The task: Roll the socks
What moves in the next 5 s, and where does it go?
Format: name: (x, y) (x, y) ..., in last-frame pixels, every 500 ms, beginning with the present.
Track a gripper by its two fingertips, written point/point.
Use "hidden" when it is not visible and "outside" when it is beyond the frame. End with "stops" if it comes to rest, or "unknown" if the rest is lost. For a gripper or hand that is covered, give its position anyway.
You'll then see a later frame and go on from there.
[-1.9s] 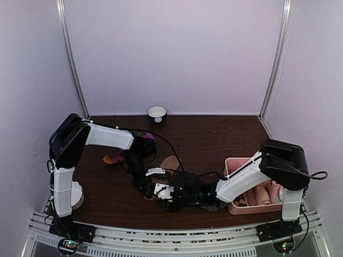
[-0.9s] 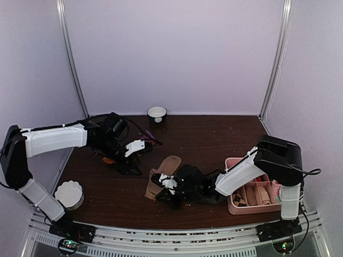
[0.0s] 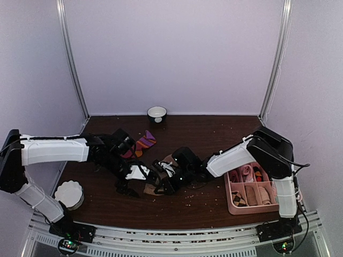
robot's left gripper: (147, 179)/(140, 197) (150, 189)/(146, 198) (150, 191)/(149, 194) (151, 191)/(151, 192) (149, 195)/(149, 195) (146, 193)/(146, 193) (144, 193)/(144, 193) (144, 193)/(144, 193) (144, 192)/(143, 193) (137, 157)/(138, 173) (126, 148)/(130, 163)
robot's right gripper: (157, 192)/(157, 192) (157, 193)/(157, 193) (157, 192)/(158, 192) (170, 188)/(175, 187) (181, 180)/(196, 174) (181, 176)/(197, 167) (154, 202)/(158, 189) (153, 198)/(155, 188) (152, 194)/(153, 193) (156, 194)/(156, 193) (159, 195)/(159, 195)

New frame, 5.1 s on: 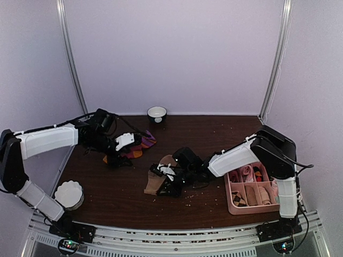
robot's left gripper: (131, 153)/(133, 166) (150, 188)/(145, 199) (154, 188)/(151, 195) (155, 191)/(151, 199) (155, 191)/(151, 199) (155, 185)/(151, 196) (155, 188)/(152, 194) (156, 190)/(155, 191) (152, 190)/(152, 191) (149, 195)/(149, 195) (146, 195)/(146, 195)
robot's right gripper: (159, 195)/(159, 195) (161, 194)/(161, 194) (162, 194)/(163, 194) (162, 194)/(163, 194) (163, 194)/(163, 194) (163, 194)/(163, 194) (163, 194)/(163, 194) (166, 192)/(168, 192) (186, 184)/(190, 181) (197, 155)/(217, 148) (184, 188)/(196, 173)

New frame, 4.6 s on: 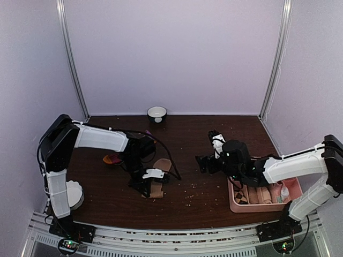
tan sock: (157, 178) (155, 177) (154, 177) (154, 177) (151, 178) (150, 179) (149, 180) (152, 181) (155, 182) (158, 183) (166, 184)
robot's left gripper: (148, 196)/(148, 197) (145, 194)/(145, 195) (145, 195)/(145, 195) (145, 195)/(145, 195) (143, 196)/(143, 197) (143, 188)/(142, 193) (135, 154)/(138, 170) (126, 156)/(127, 173) (146, 187)/(142, 200) (148, 192)/(146, 199) (156, 197)/(155, 199)
robot's right gripper: (196, 158)/(215, 150) (185, 193)/(195, 178) (150, 200)/(153, 188) (153, 202)/(154, 192) (150, 199)/(151, 192) (149, 198)/(149, 197) (151, 200)/(152, 199) (152, 199)/(152, 199) (154, 199)/(154, 199) (154, 199)/(155, 199) (162, 201)/(162, 201)

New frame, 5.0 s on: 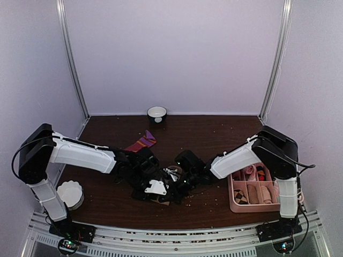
tan sock: (166, 184) (177, 180) (176, 179) (174, 179) (173, 178) (173, 178) (173, 178) (173, 178) (171, 176) (161, 155) (159, 171)
robot's left gripper: (156, 197)/(155, 199) (165, 195)/(165, 195) (172, 193)/(172, 193) (162, 190)/(161, 196) (152, 175)/(151, 187) (132, 143)/(135, 160) (133, 155)/(135, 170) (136, 155)/(138, 169) (109, 126)/(118, 146) (102, 132)/(111, 153) (110, 145)/(115, 166)
robot's right gripper: (162, 201)/(162, 201) (166, 193)/(179, 192) (176, 187)/(191, 185) (194, 170)/(212, 166) (184, 177)/(198, 171) (164, 189)/(173, 181) (171, 170)/(180, 166) (186, 167)/(195, 165) (184, 162)/(184, 162) (162, 144)/(162, 143) (163, 147)/(163, 147)

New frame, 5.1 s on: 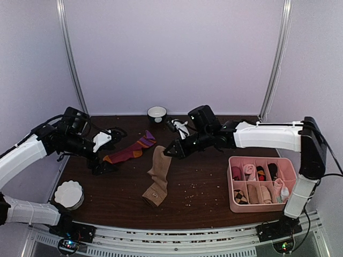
tan sock: (158, 176) (162, 178) (166, 181) (168, 181) (168, 180) (169, 180) (167, 180) (167, 180) (168, 178) (171, 174) (171, 174)
robot's left gripper: (115, 149)/(118, 170) (140, 177)/(137, 195) (148, 190)/(142, 204) (150, 193)/(144, 206) (151, 198)/(149, 203) (159, 194)/(154, 206) (143, 181)/(140, 192) (137, 179)/(134, 190) (134, 183)/(131, 194) (143, 195)/(139, 206) (153, 196)/(149, 204)
robot's right gripper: (165, 153)/(166, 153) (176, 161)/(181, 158) (180, 152)/(183, 150) (181, 164)/(181, 164) (183, 156)/(201, 150) (188, 184)/(204, 173) (159, 214)/(166, 199) (154, 211)/(157, 203) (157, 206)/(157, 206) (162, 197)/(162, 197) (160, 202)/(160, 202)

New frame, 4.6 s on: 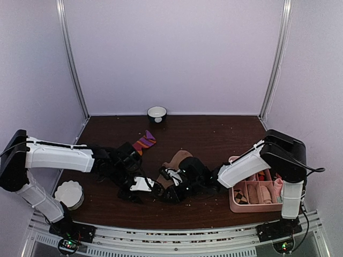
robot's left gripper: (146, 192)/(142, 203) (153, 200)/(150, 205) (154, 199)/(151, 205) (154, 203)/(153, 203) (155, 201)/(155, 201) (155, 202)/(155, 202) (155, 202)/(155, 202) (155, 201)/(155, 202) (151, 196)/(150, 201) (150, 184)/(147, 194) (156, 187)/(153, 196)
robot's right gripper: (161, 199)/(161, 199) (160, 203)/(160, 203) (160, 203)/(160, 203) (162, 202)/(165, 201) (175, 206)/(181, 201) (175, 206)/(191, 190) (166, 203)/(173, 196) (164, 200)/(165, 199) (169, 198)/(169, 198) (166, 196)/(166, 196) (165, 195)/(165, 195)

